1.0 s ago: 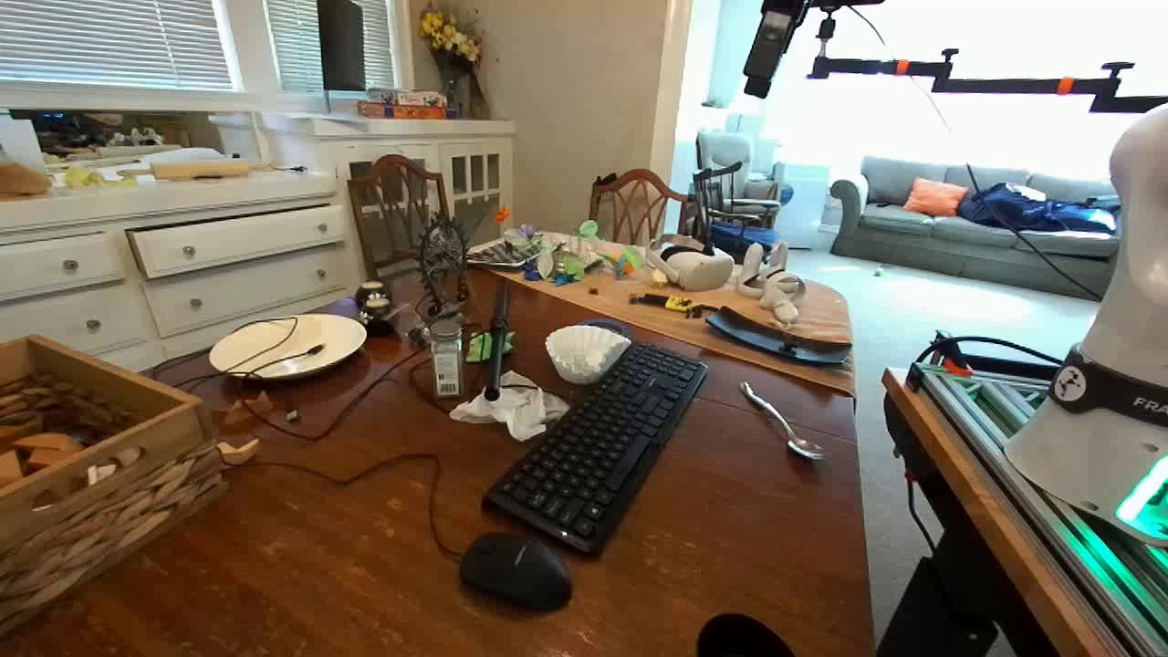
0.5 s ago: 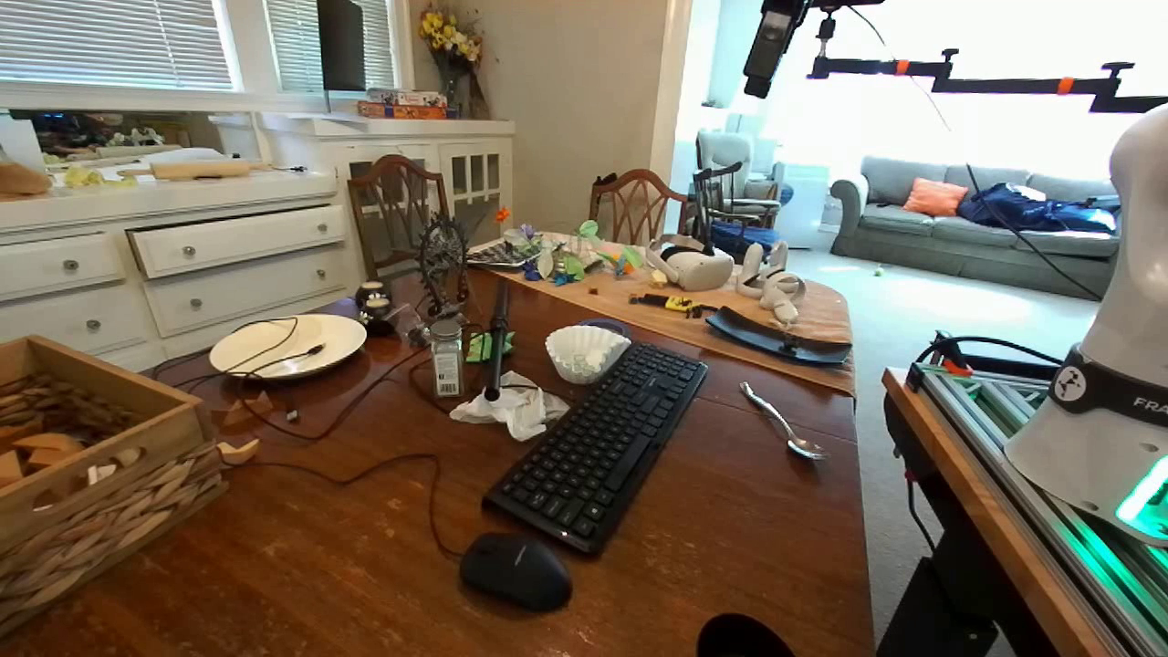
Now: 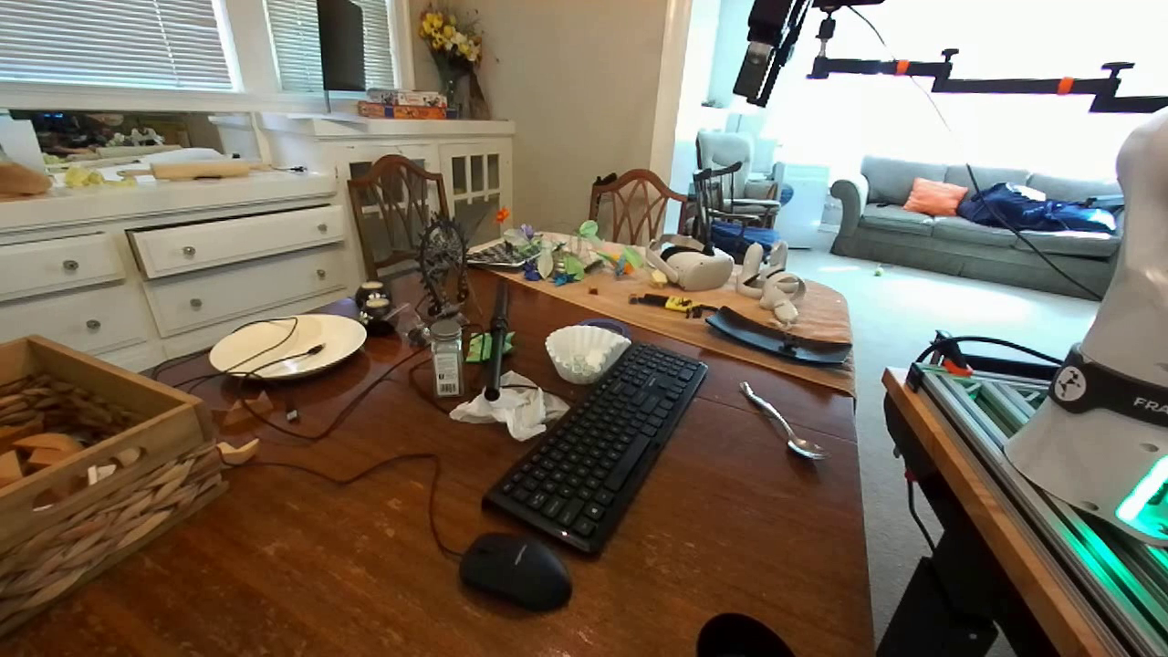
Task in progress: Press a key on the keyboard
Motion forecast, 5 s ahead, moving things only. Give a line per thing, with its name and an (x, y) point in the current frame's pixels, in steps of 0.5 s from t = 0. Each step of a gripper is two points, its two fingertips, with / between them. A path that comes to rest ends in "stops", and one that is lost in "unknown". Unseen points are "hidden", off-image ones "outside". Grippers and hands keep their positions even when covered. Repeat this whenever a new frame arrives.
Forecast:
gripper: (754, 106)/(744, 100) (746, 145)/(727, 149) (738, 223)/(729, 231) (722, 273)/(722, 273) (721, 276)/(721, 276) (708, 291)/(708, 292) (695, 334)/(695, 334) (673, 360)/(673, 360) (666, 378)/(666, 379) stops

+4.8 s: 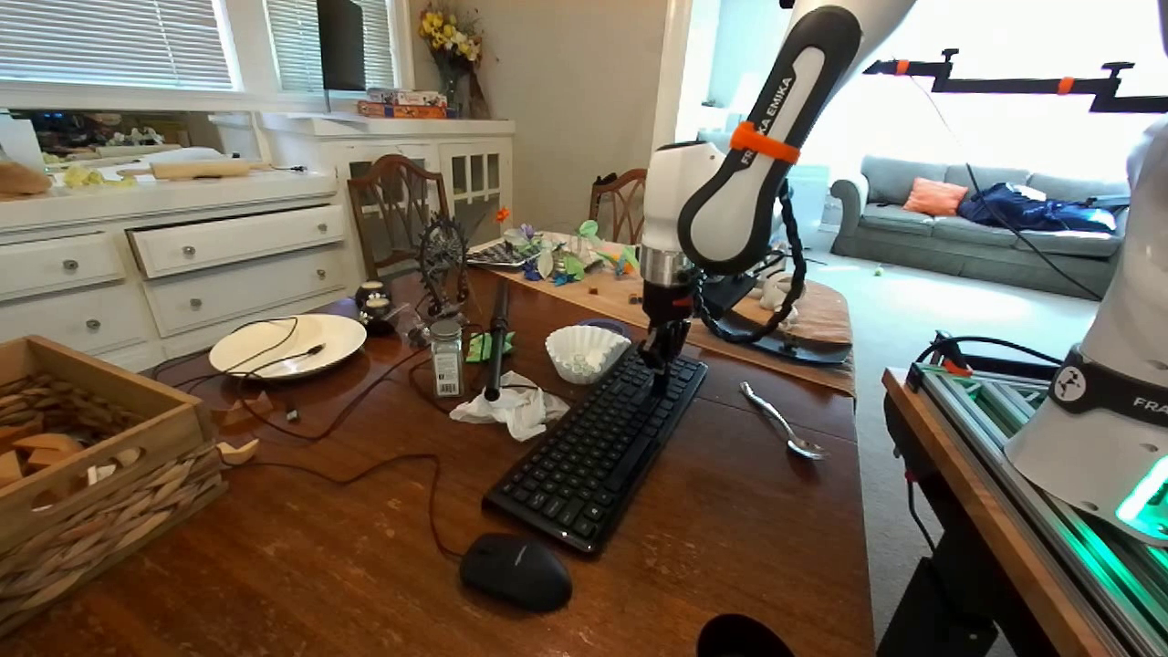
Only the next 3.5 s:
gripper: (661, 384)/(661, 385) (660, 385)/(660, 385) (660, 386)/(659, 386) (659, 386)/(659, 386) (660, 386)/(659, 386) (667, 352)/(666, 352) (679, 330)/(672, 336) (693, 291)/(664, 308)

